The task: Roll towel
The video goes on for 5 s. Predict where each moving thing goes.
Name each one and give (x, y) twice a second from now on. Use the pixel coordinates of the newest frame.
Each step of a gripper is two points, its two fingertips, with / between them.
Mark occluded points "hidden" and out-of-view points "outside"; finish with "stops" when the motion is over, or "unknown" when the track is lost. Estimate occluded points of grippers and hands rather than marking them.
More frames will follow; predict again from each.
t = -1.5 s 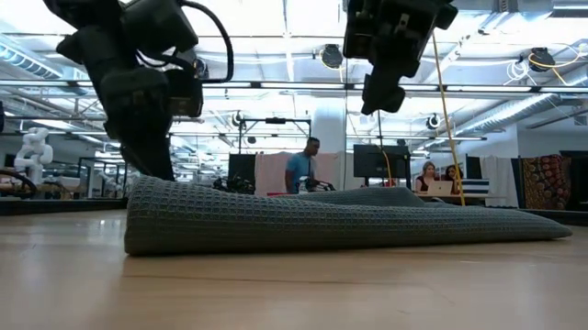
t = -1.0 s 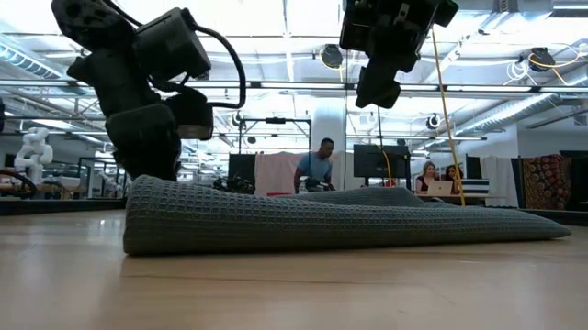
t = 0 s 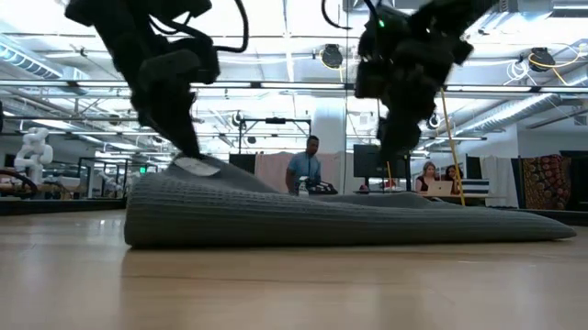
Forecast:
grey waffle towel: (322, 213) (317, 214) (312, 216) (320, 218) (323, 218) (321, 217) (321, 217) (324, 218) (328, 219) (313, 219) (272, 218)
robot's left gripper: (199, 157)/(199, 157) (188, 170)/(188, 170) (182, 165)/(188, 163) (177, 198)/(186, 196) (229, 178)/(237, 170) (218, 219)/(227, 214) (230, 136)/(235, 129) (187, 141)/(188, 138) (201, 227)/(201, 227) (195, 227)/(195, 227) (228, 154)/(228, 154)
robot's right gripper: (383, 150)/(380, 160) (416, 203)/(416, 209) (376, 171)/(378, 177) (383, 218)/(383, 218) (367, 145)/(367, 146) (392, 145)/(392, 145) (415, 178)/(415, 178) (449, 196)/(449, 197) (463, 220)/(463, 220) (472, 220)/(473, 220) (412, 138)/(412, 138)

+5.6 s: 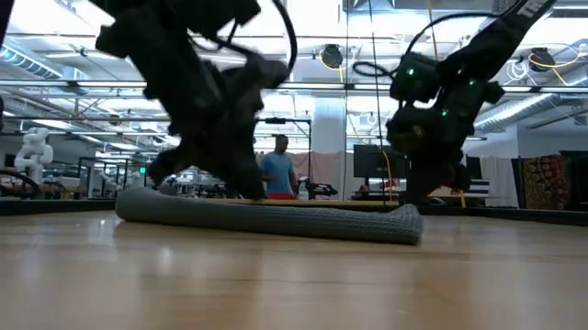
grey waffle towel: (272, 218) (301, 218) (312, 217) (312, 217) (312, 217) (312, 217) (311, 217) (304, 218) (301, 217) (302, 217) (309, 212)
robot's left gripper: (262, 194)/(264, 193) (254, 231)/(255, 231) (244, 210)/(245, 210) (240, 147)/(240, 146) (212, 118)/(193, 107) (208, 137)/(182, 138) (210, 146)/(184, 149) (217, 163)/(192, 171) (216, 201)/(202, 213) (205, 224)/(185, 235) (196, 236)/(195, 236)
robot's right gripper: (408, 203)/(408, 203) (434, 228)/(434, 228) (467, 224)/(467, 224) (457, 156)/(457, 156) (452, 174)/(428, 172) (439, 209)/(399, 196) (440, 234)/(408, 226) (420, 236)/(417, 235) (413, 232)/(411, 232) (412, 232)/(410, 231) (419, 231)/(418, 231)

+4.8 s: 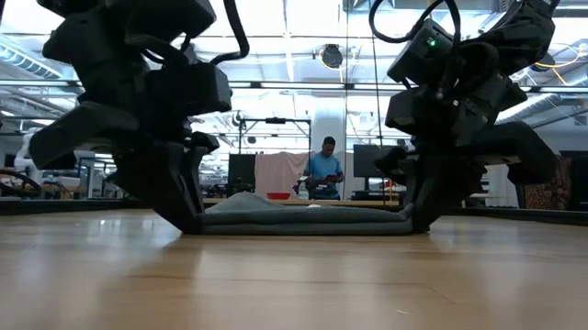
grey waffle towel: (303, 217) (317, 204) (349, 183) (374, 159) (371, 134) (365, 123) (349, 119) (345, 138) (352, 177) (357, 220) (358, 235)
robot's left gripper: (202, 233)/(195, 236) (182, 200)/(181, 200) (126, 123)/(124, 120) (161, 89)/(160, 86) (127, 90)/(126, 86) (123, 150)/(122, 146) outside (65, 25)/(63, 19) (93, 169)/(92, 165) (146, 208)/(146, 195) (164, 228)/(169, 157)
robot's right gripper: (411, 231)/(409, 231) (443, 188)/(442, 189) (510, 115)/(509, 118) (558, 73)/(558, 74) outside outside outside outside outside outside outside

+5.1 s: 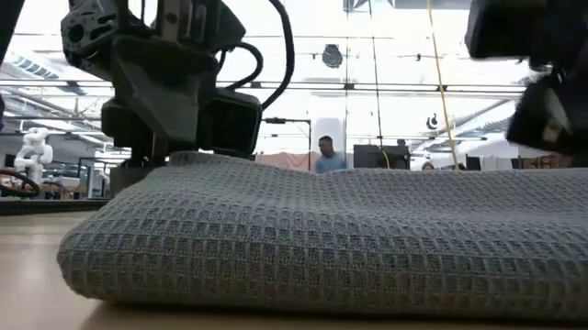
grey waffle towel: (358, 237) (358, 237) (358, 237) (358, 237) (354, 242) (354, 254) (356, 261) (373, 249) (379, 243) (385, 240) (391, 236)
robot's left gripper: (168, 218)/(176, 145) (181, 50)/outside (185, 6)/outside (269, 72)/outside (273, 119)/(160, 51) (242, 175)/(157, 158) (214, 250)/(119, 278) (202, 251)/(135, 270) (199, 134)/(148, 82) (166, 91)/outside (218, 238)/(101, 295)
robot's right gripper: outside outside outside/(544, 178) outside outside outside outside/(586, 267) outside outside/(560, 193) outside outside

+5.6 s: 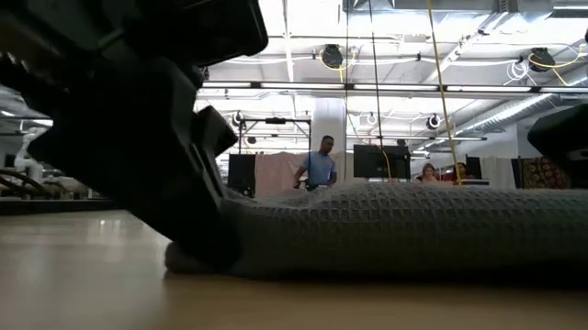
grey waffle towel: (400, 231) (393, 186) (387, 142) (395, 146) (407, 162) (418, 179) (424, 188) (428, 186) (433, 186) (437, 186) (439, 185)
robot's left gripper: (228, 258)/(222, 260) outside outside (221, 130)/(222, 122) (217, 167)/(220, 160) (207, 130)/(210, 123) (211, 172)/(214, 166) (235, 167)/(240, 161) (240, 164)/(245, 159) (241, 165)/(246, 160) (277, 139)/(295, 111)

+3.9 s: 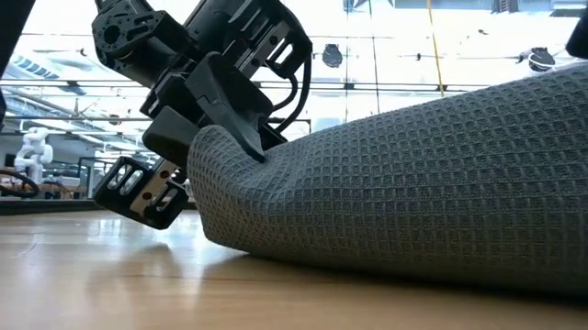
grey waffle towel: (432, 186) (436, 186) (441, 185) (430, 186) (429, 191) (429, 192) (431, 195) (398, 165) (354, 156) (356, 199) (373, 215)
robot's left gripper: (240, 164)/(244, 159) (240, 165)/(245, 159) (265, 158)/(276, 144) (293, 67)/outside (244, 19)/outside (286, 91)/(208, 5) (281, 181)/(227, 165) (164, 56)/(161, 50) (69, 88)/(67, 82) (99, 157)/(99, 150) (144, 234)/(145, 228)

